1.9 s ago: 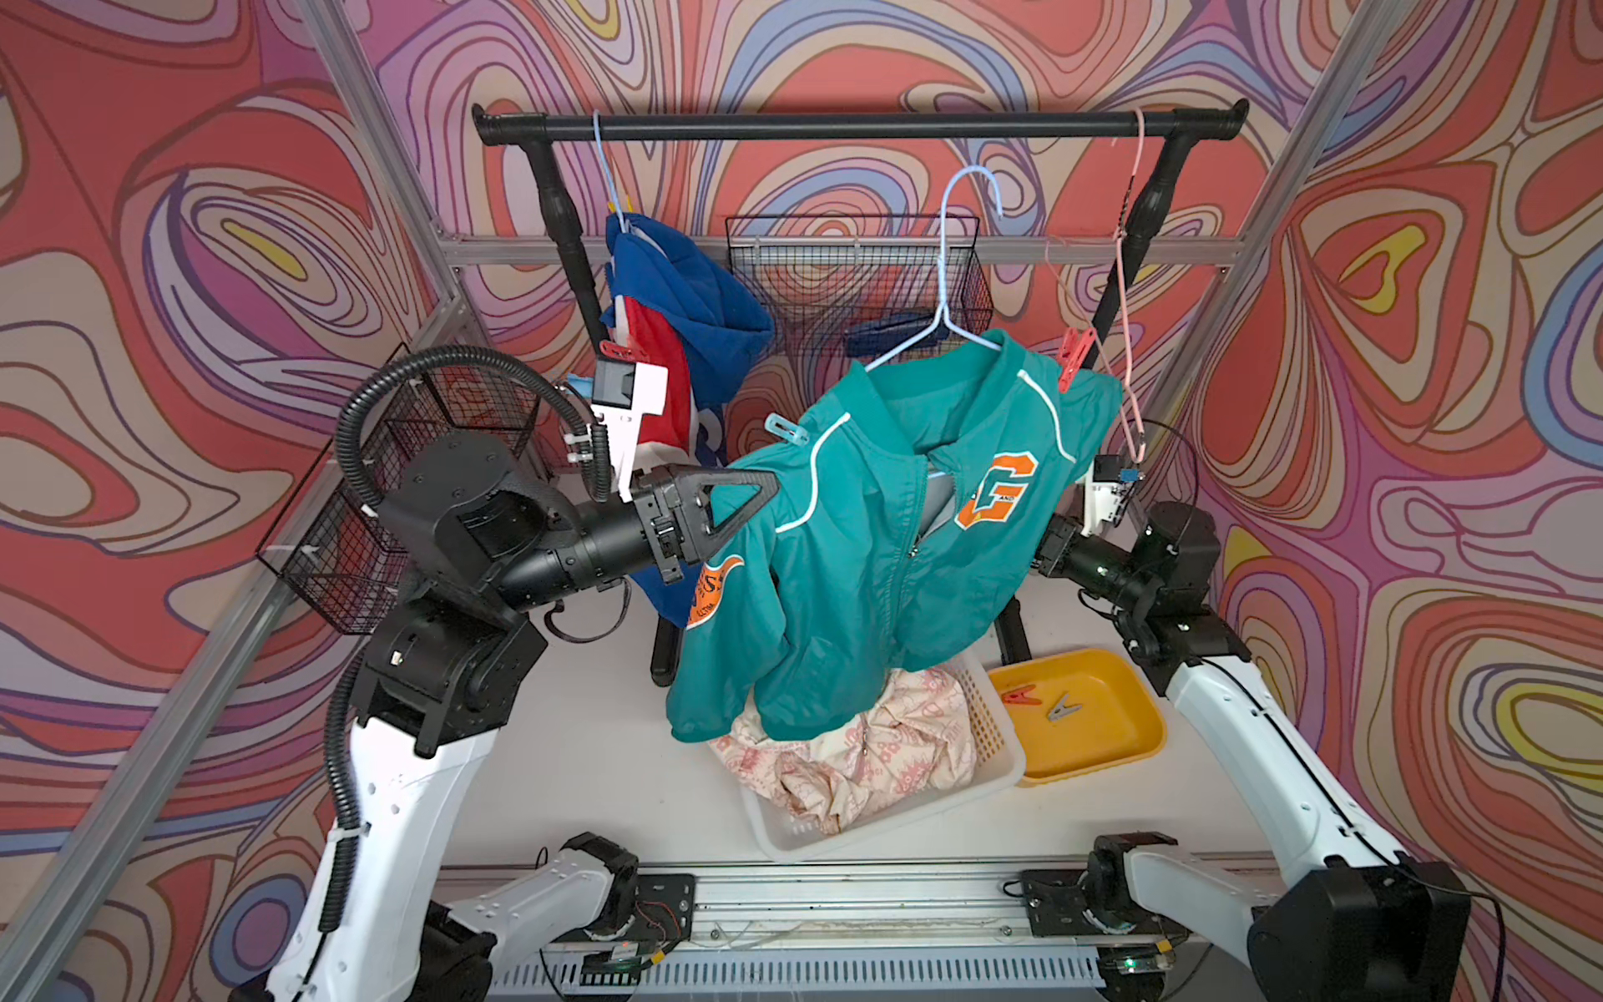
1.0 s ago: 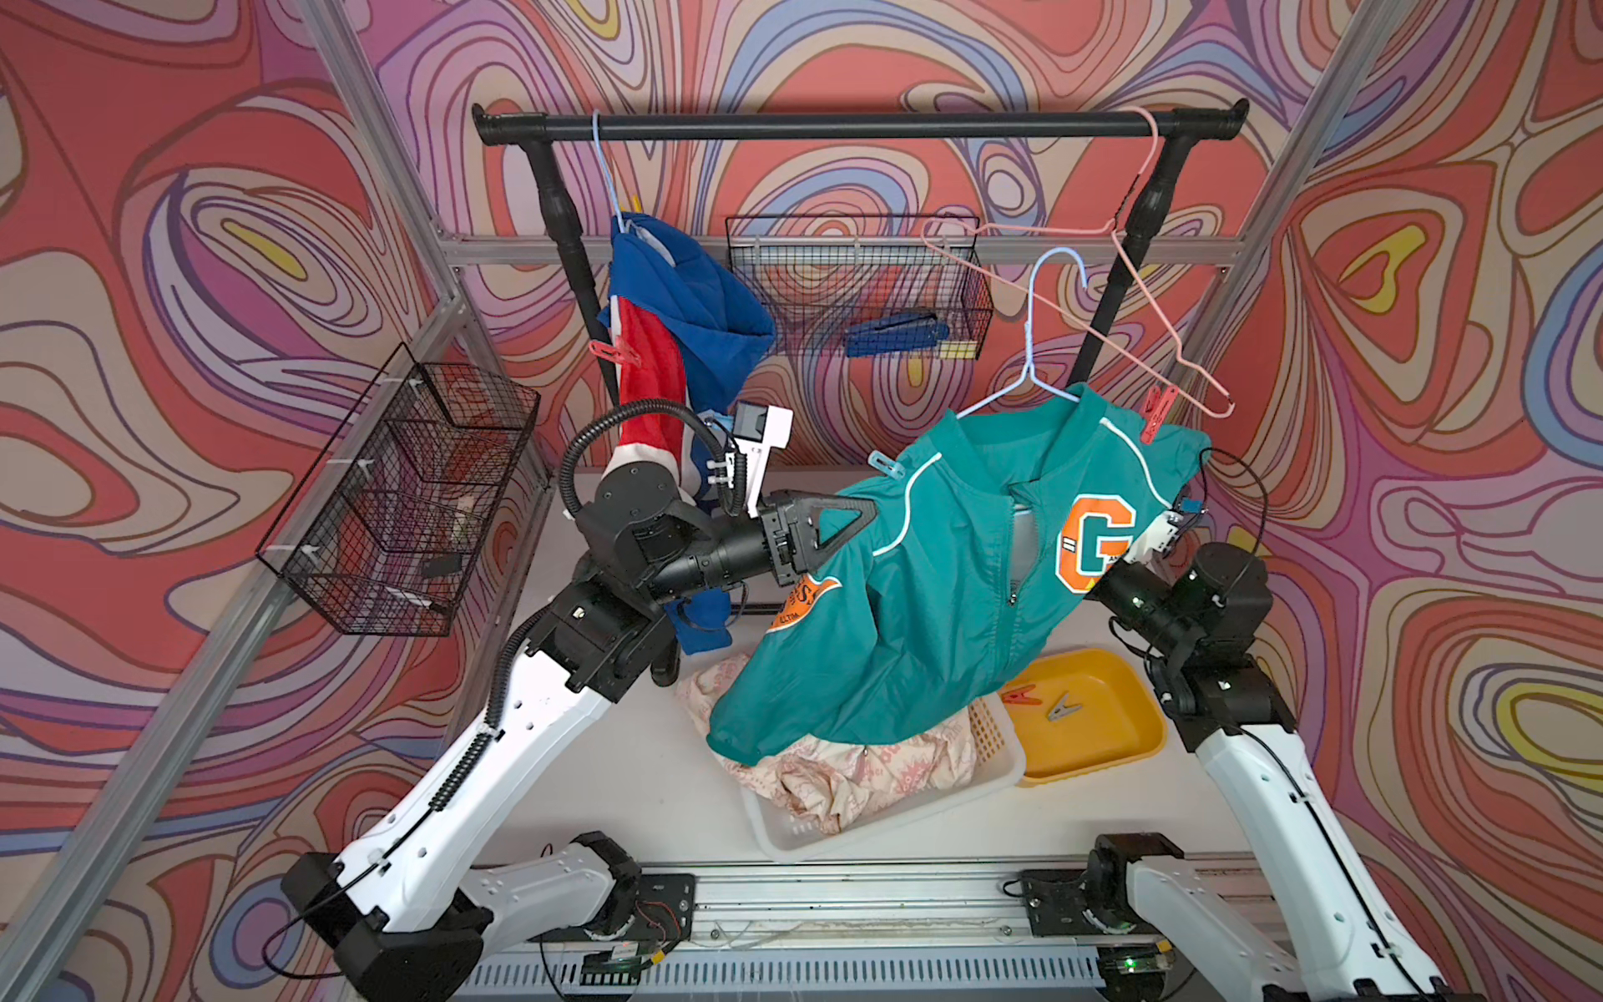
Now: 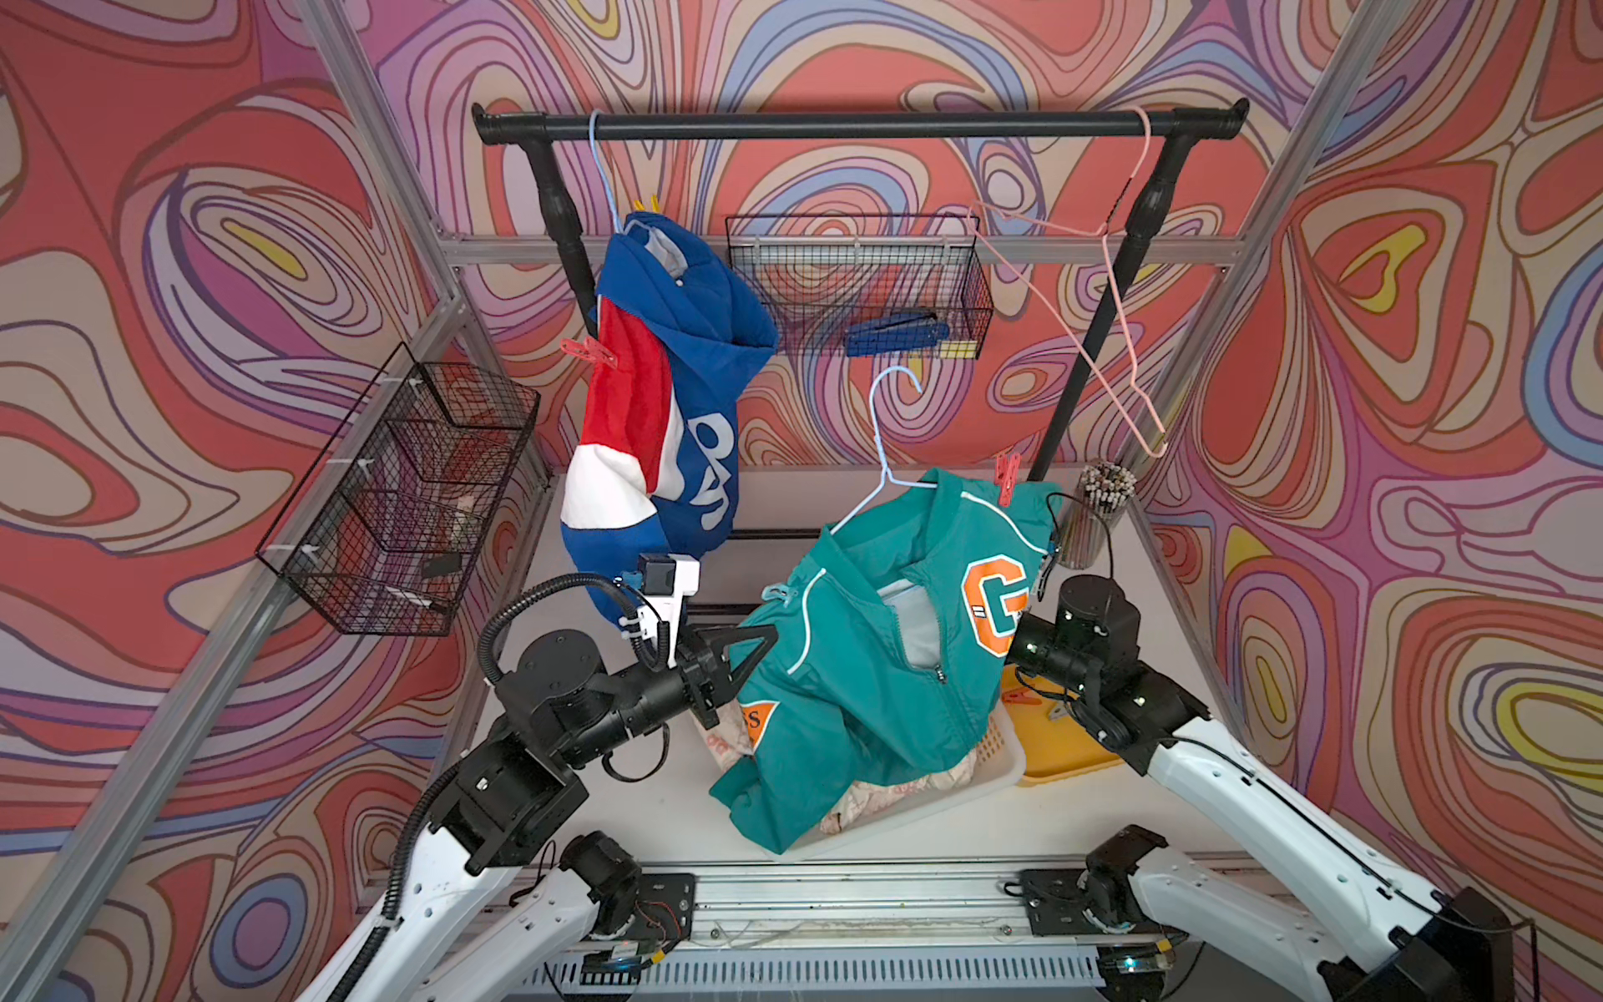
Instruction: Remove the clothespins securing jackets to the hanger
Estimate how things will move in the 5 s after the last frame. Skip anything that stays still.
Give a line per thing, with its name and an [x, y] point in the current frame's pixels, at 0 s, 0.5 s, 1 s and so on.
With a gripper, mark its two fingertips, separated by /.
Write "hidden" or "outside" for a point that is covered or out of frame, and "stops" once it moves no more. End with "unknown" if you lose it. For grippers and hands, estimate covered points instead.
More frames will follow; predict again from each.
teal jacket: [879, 651] [857, 681] [852, 681] [852, 686] [852, 691] [852, 691] [852, 681] [854, 679] [864, 663] [869, 656] [871, 672]
light blue hanger: [889, 486] [849, 534] [842, 531] [842, 538] [852, 543] [866, 543] [857, 531] [857, 531] [866, 534] [867, 541] [856, 546]
red clothespin: [1007, 473] [952, 526] [932, 519] [916, 527] [919, 535] [929, 538] [919, 524] [915, 524] [927, 527] stops
light blue clothespin: [776, 594] [756, 631] [754, 631] [756, 631] [772, 625] [786, 618] [784, 611] [780, 613] [793, 615] [798, 624] [788, 633]
pink hanger: [1087, 301] [1095, 301] [1086, 296] [1072, 296] [1056, 300] [1040, 301] [1045, 300] [1057, 298] [1063, 298] [1076, 297] [1081, 298]
robot's left gripper: [775, 629]/[777, 631] [748, 660]/[751, 662] [745, 660]/[748, 661] [745, 659]/[748, 660] [754, 652]/[758, 654] [771, 642]/[774, 643] [767, 639]/[769, 640] [765, 640]/[768, 641] [772, 643]/[775, 644] [786, 654]/[788, 655] [773, 662]/[776, 663]
robot's right gripper: [914, 597]/[943, 598] [870, 648]/[901, 651] [912, 604]/[963, 612] [969, 596]/[1019, 606] [922, 672]/[933, 669] [880, 699]/[884, 699] [862, 658]/[899, 650] [789, 771]/[843, 728] [831, 740]/[832, 740] [844, 702]/[845, 702] [858, 639]/[904, 628]

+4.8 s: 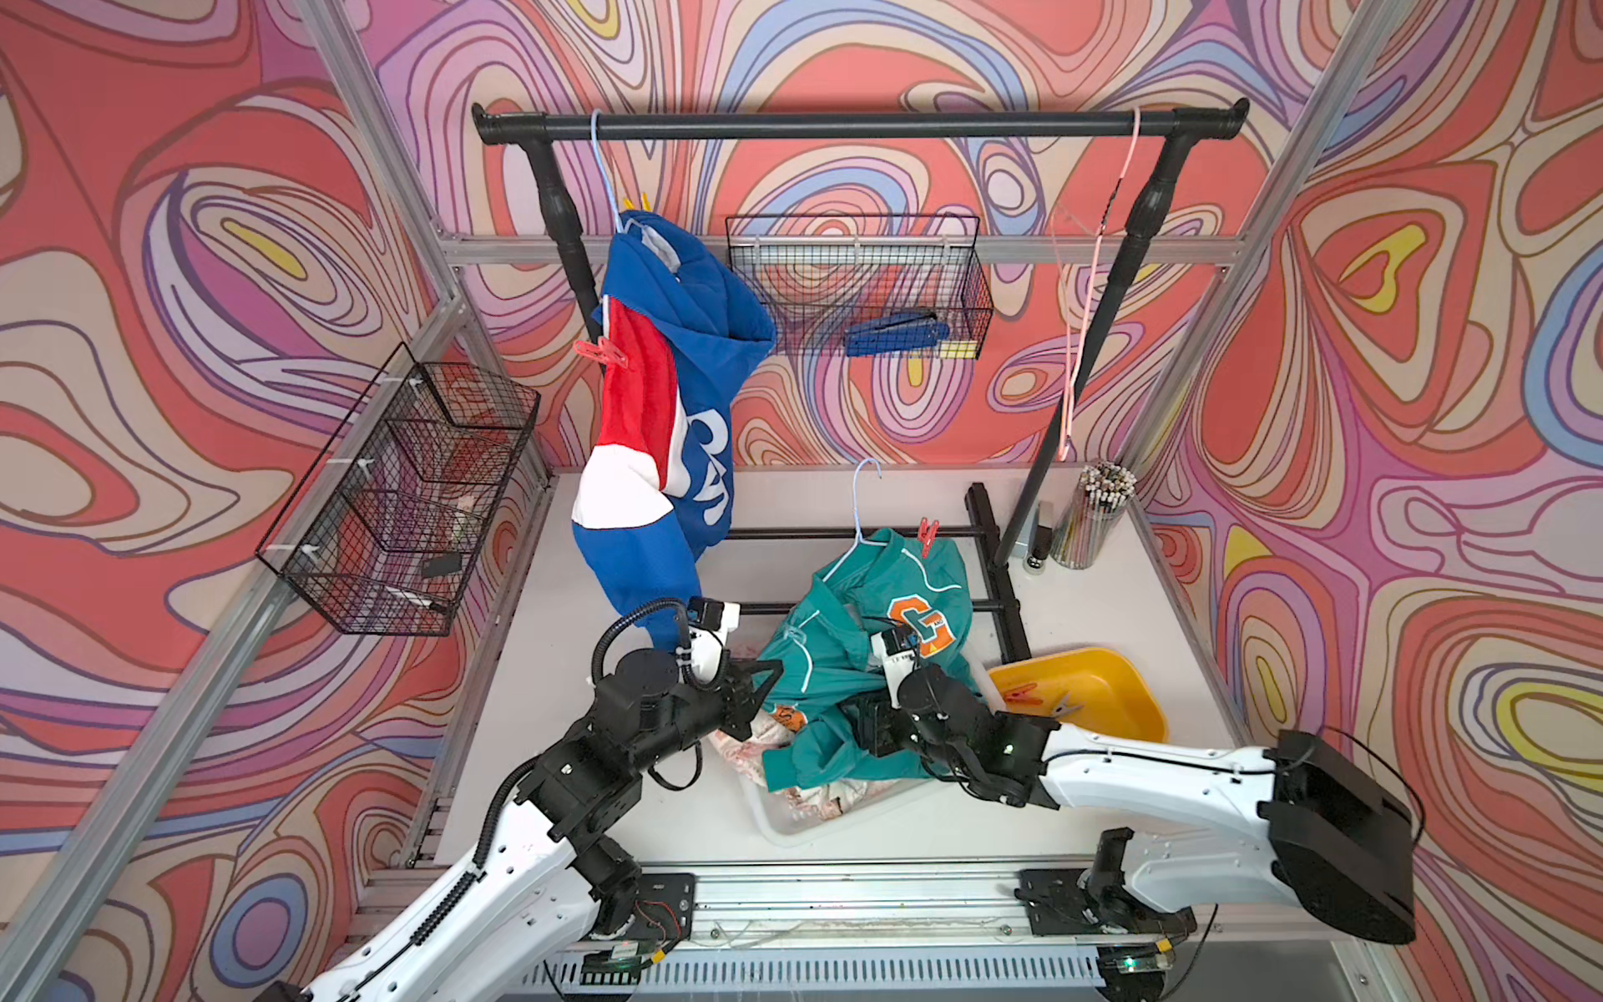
teal jacket: [869, 659] [872, 678] [872, 681] [871, 684] [866, 691] [858, 701] [855, 705] [853, 700] [859, 699] [874, 704] [881, 704]
light blue hanger: [862, 546] [852, 548] [849, 553] [848, 557] [844, 560] [836, 568] [834, 574] [833, 574] [857, 592] [900, 626] [916, 640]
red clothespin: [927, 536] [919, 536] hidden hidden hidden hidden hidden hidden [920, 557] [948, 584] [954, 591]
robot's left gripper: [778, 663]/[781, 664] [770, 667]/[773, 668] [772, 670]/[774, 671] [770, 669]/[773, 670] [713, 635]/[764, 654] [767, 603]/[814, 630] [793, 625]/[817, 640] [800, 642]/[804, 645] [815, 640]/[818, 644] [843, 662]/[846, 666] [863, 684]/[865, 689]
robot's right gripper: [839, 702]/[869, 694] [870, 584]/[918, 571] [835, 541]/[867, 534] [841, 528]/[843, 527] [836, 540]/[838, 539] [824, 554]/[826, 553] [824, 557]/[827, 555] [848, 542]/[885, 531] [948, 538]/[990, 555] [965, 570]/[1000, 595] [963, 584]/[993, 615]

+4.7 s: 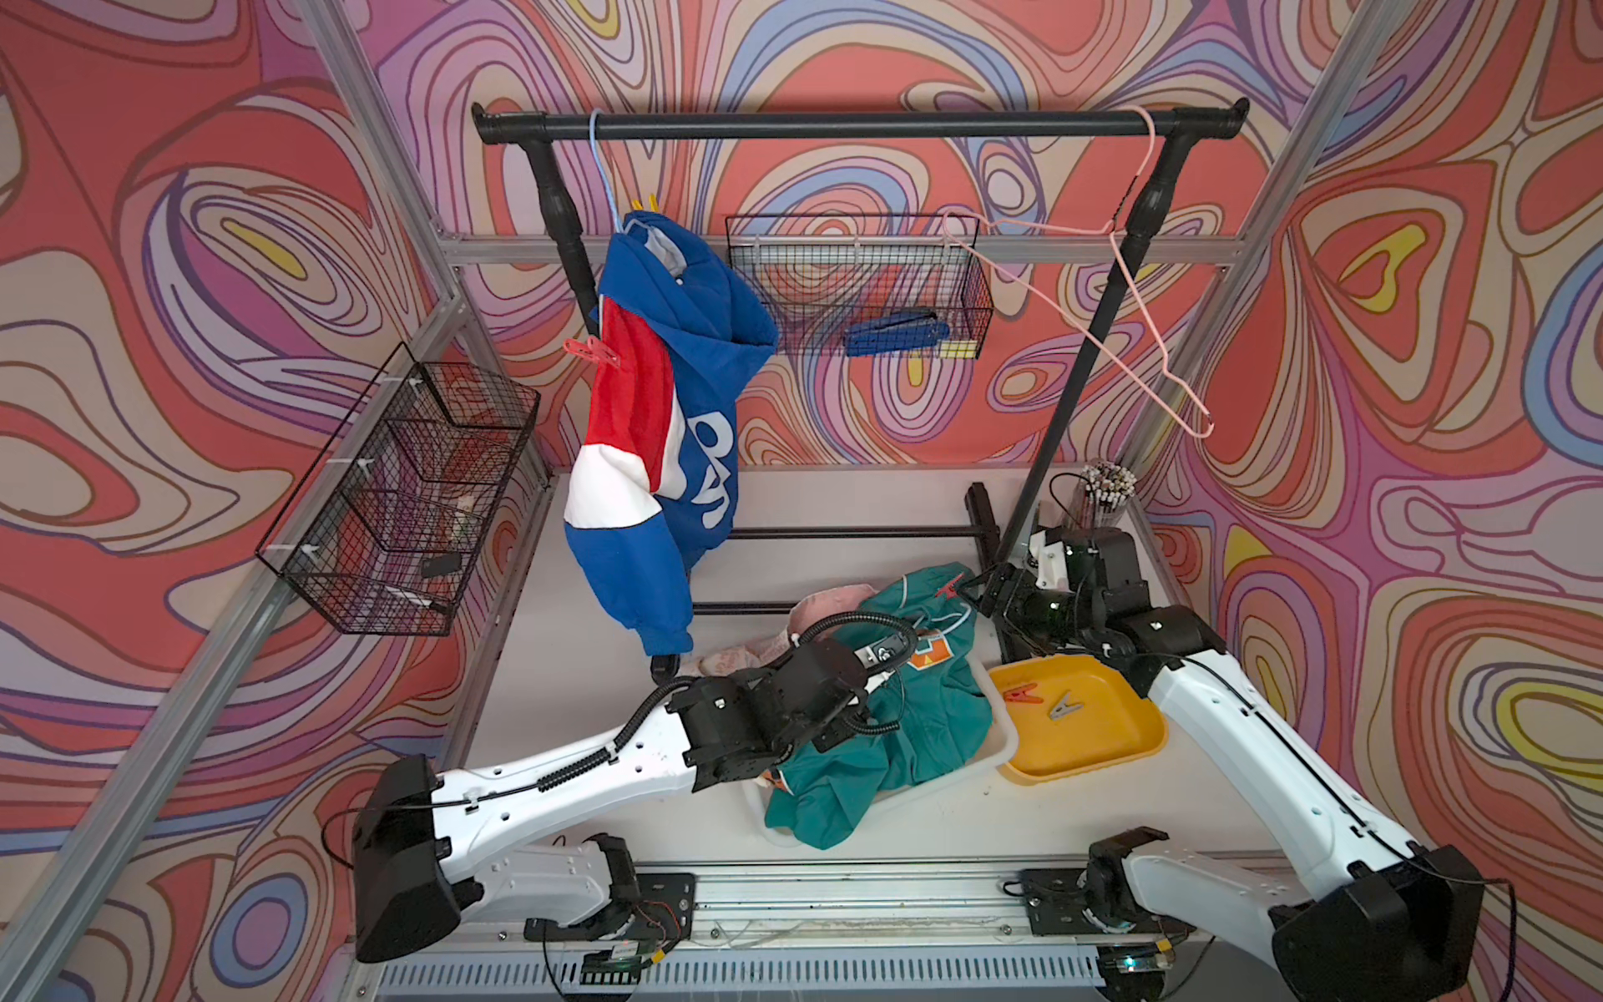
light blue hanger: [912, 634] [920, 645] [925, 655] [927, 659] [929, 662] [929, 664] [922, 653] [909, 626] [894, 614] stops
red clothespin: [952, 589] [955, 593] [956, 596] [954, 597] [954, 598] [964, 596] [1022, 659] [1037, 689] [1037, 689] hidden hidden
robot's left gripper: [853, 673]/[856, 678] [869, 692]/[871, 697] [873, 698]/[876, 703] [874, 700]/[876, 704] [875, 702]/[877, 707] [875, 704]/[878, 709] [875, 704]/[878, 709] [872, 695]/[875, 699] [869, 684]/[872, 687] [867, 666]/[870, 668] [866, 665]/[869, 668]
robot's right gripper: [960, 589]/[993, 617] [961, 584]/[984, 609] [960, 585]/[972, 601] [962, 587]/[967, 594] [962, 592]/[967, 597] [979, 587]/[983, 591] [1056, 650]/[1060, 656] [1055, 639]/[1083, 669] [959, 614]/[987, 611] [914, 601]/[935, 592] [886, 604]/[896, 600]

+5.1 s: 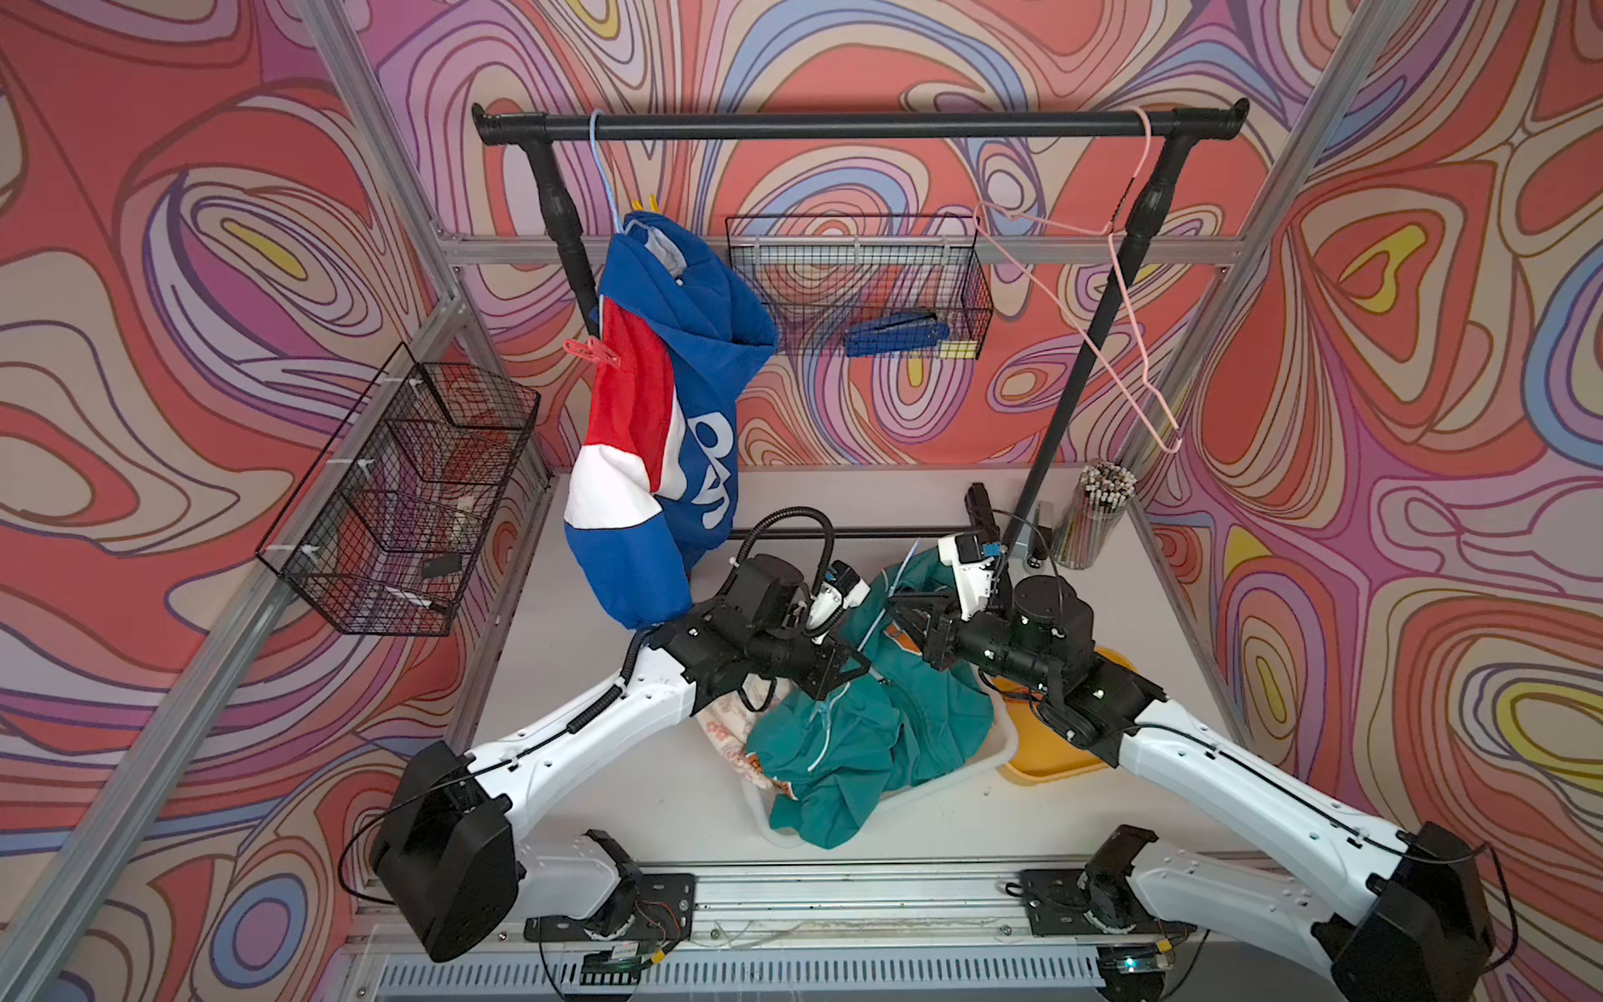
robot's left gripper: [865, 665]/[868, 667] [848, 636]/[867, 649] [766, 662]/[811, 698] [757, 690]/[796, 719] [770, 694]/[810, 723] [773, 684]/[807, 709] [781, 687]/[808, 706] [789, 688]/[802, 697] [789, 686]/[793, 687] [779, 665]/[783, 667] [799, 666]/[802, 667]
robot's right gripper: [886, 603]/[891, 601] [879, 589]/[880, 589] [871, 587]/[872, 587] [862, 593]/[863, 593] [862, 594]/[862, 594] [861, 594]/[862, 594] [861, 594]/[862, 594] [862, 594]/[862, 594] [862, 594]/[862, 594] [877, 592]/[906, 578] [814, 675]/[833, 646]

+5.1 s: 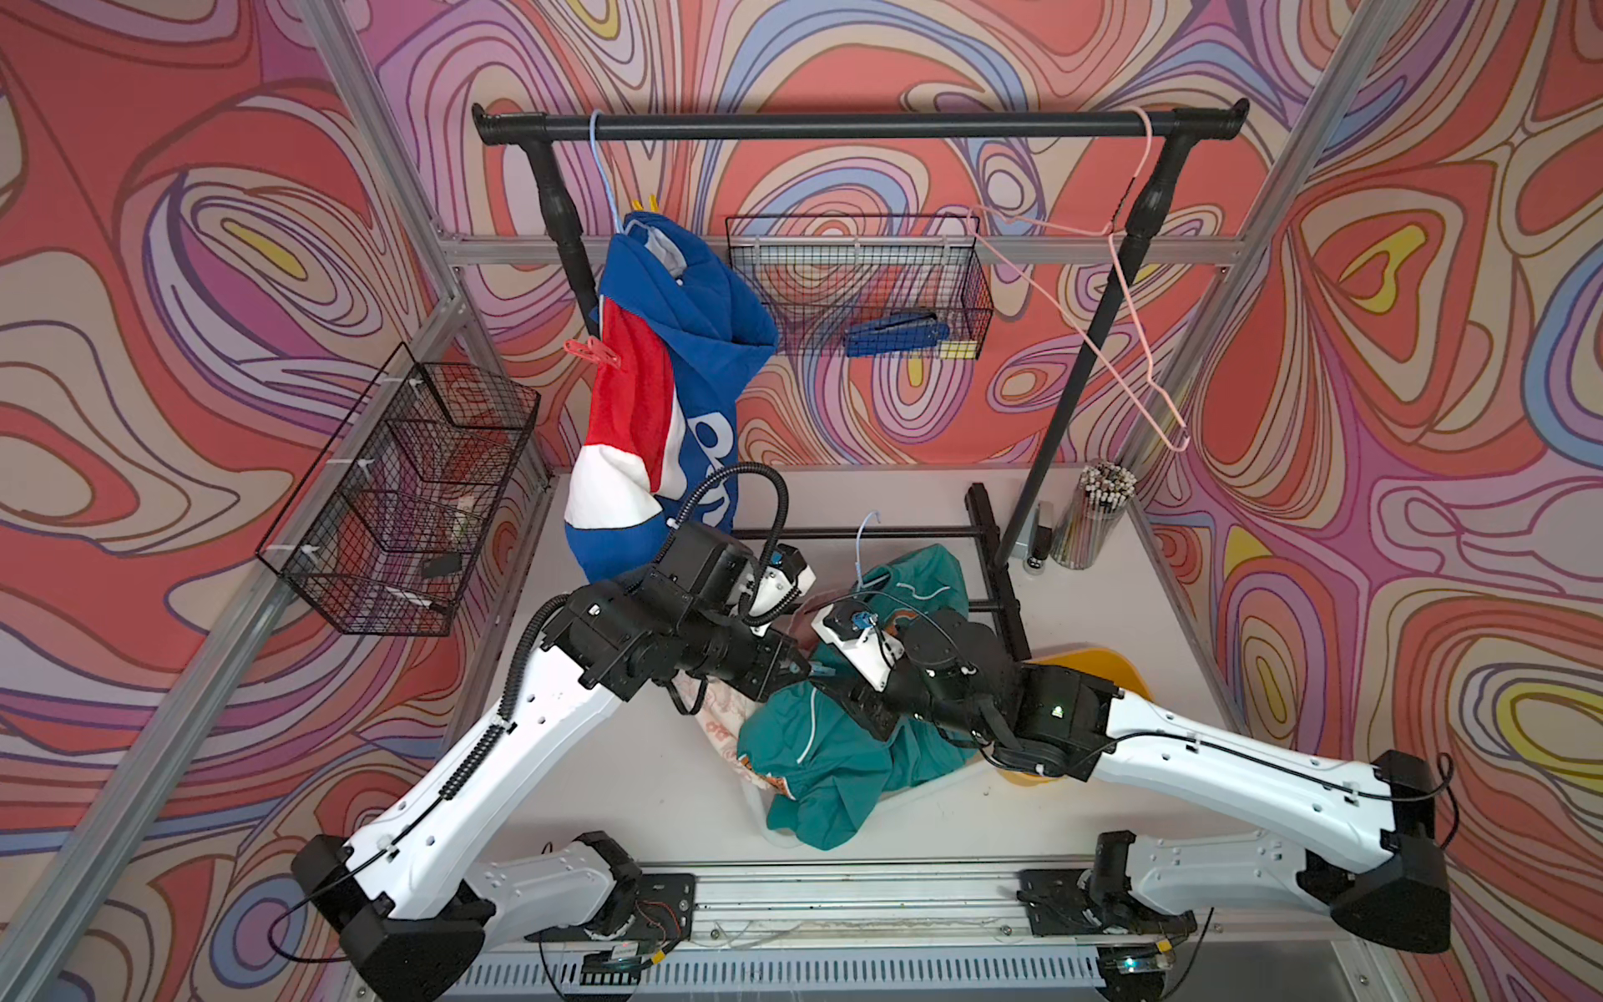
light blue clothespin: [817, 669] hidden hidden hidden hidden [1065, 694] hidden hidden hidden hidden hidden
robot's left gripper: [802, 669]/[805, 671] [805, 674]/[808, 675] [808, 669]/[810, 670] [793, 667]/[820, 682] [756, 653]/[806, 684] [758, 666]/[808, 693] [759, 675]/[806, 704] [763, 687]/[809, 713] [760, 691]/[806, 717] [757, 692]/[803, 718] [751, 700]/[794, 725]
robot's right gripper: [812, 678]/[831, 648] [809, 681]/[824, 654] [809, 678]/[816, 665] [813, 679]/[818, 670] [971, 586]/[979, 586] [1075, 677]/[1081, 682] [1038, 614]/[1065, 628] [862, 596]/[901, 580] [841, 578]/[869, 565] [848, 573]/[851, 571] [849, 560]/[851, 559]

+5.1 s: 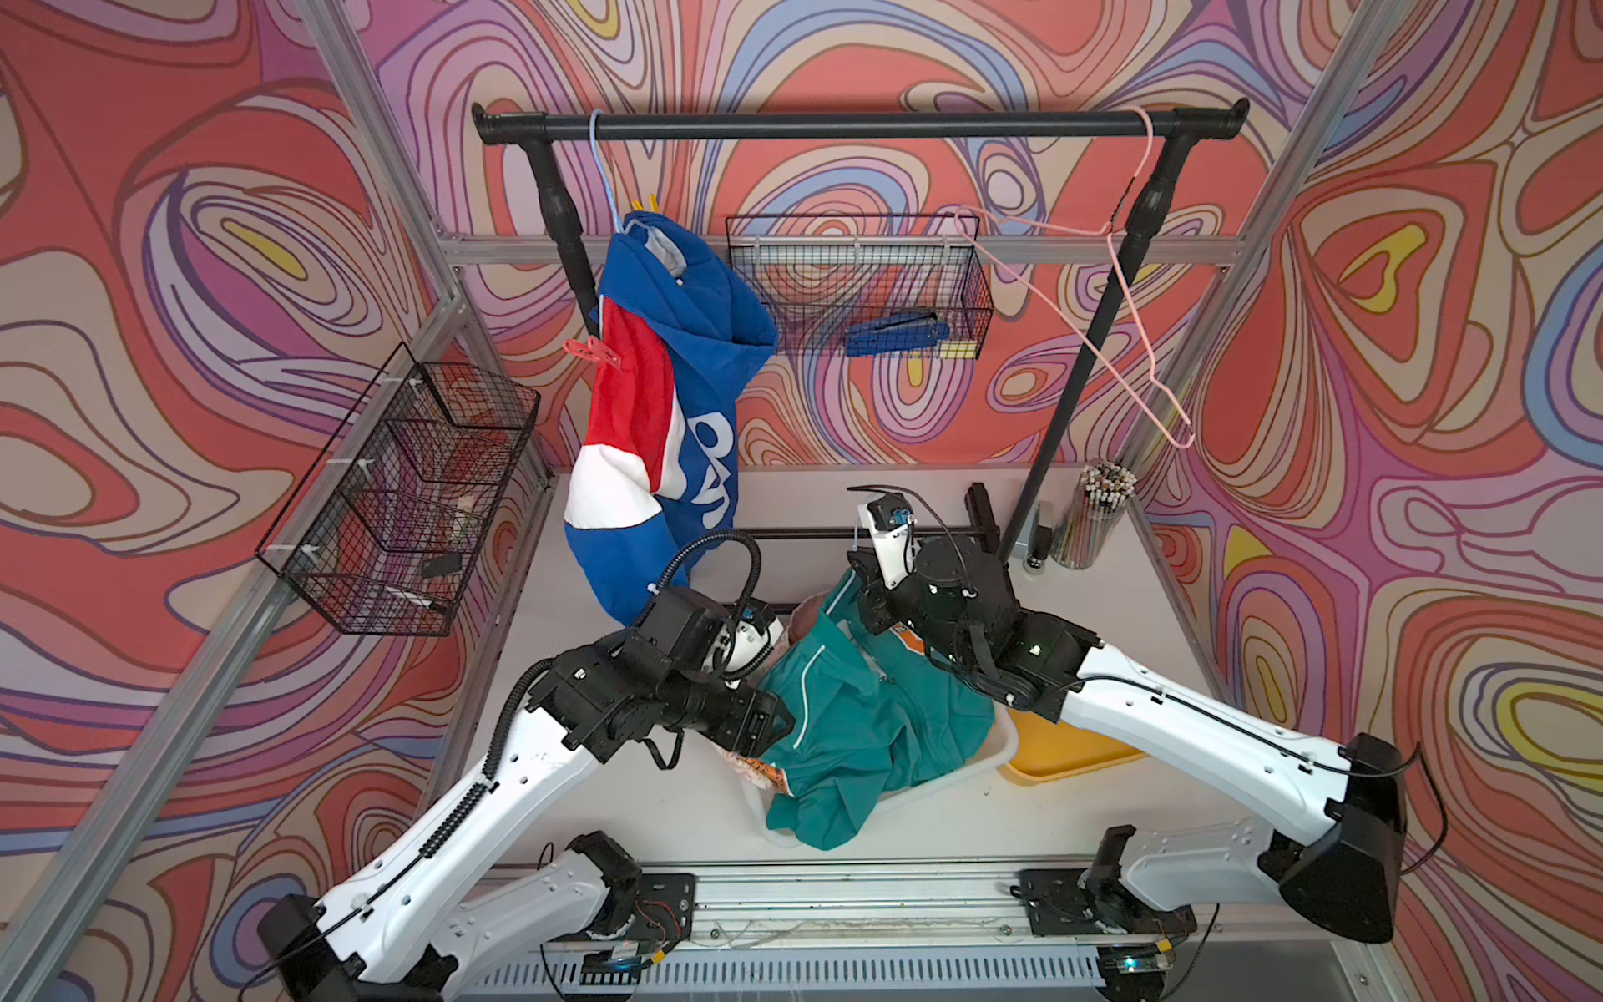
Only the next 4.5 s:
light blue hanger: [859, 574] [877, 561] [889, 557] [897, 559] [939, 546] [950, 544] [948, 547] [943, 551] [937, 554] [931, 558]
robot's left gripper: [752, 704]/[792, 726] [768, 711]/[781, 718] [771, 696]/[773, 697] [745, 674]/[747, 675] [718, 693]/[720, 693] [713, 698]/[715, 697] [736, 704]/[746, 704] [730, 634]/[783, 655] [807, 653]/[847, 684] [834, 666]/[835, 667]
robot's right gripper: [851, 554]/[854, 552] [876, 532]/[879, 531] [887, 525]/[890, 524] [890, 529]/[893, 528] [938, 514]/[940, 514] [956, 515]/[958, 515] [950, 518]/[953, 519] [942, 524]/[944, 524] stops

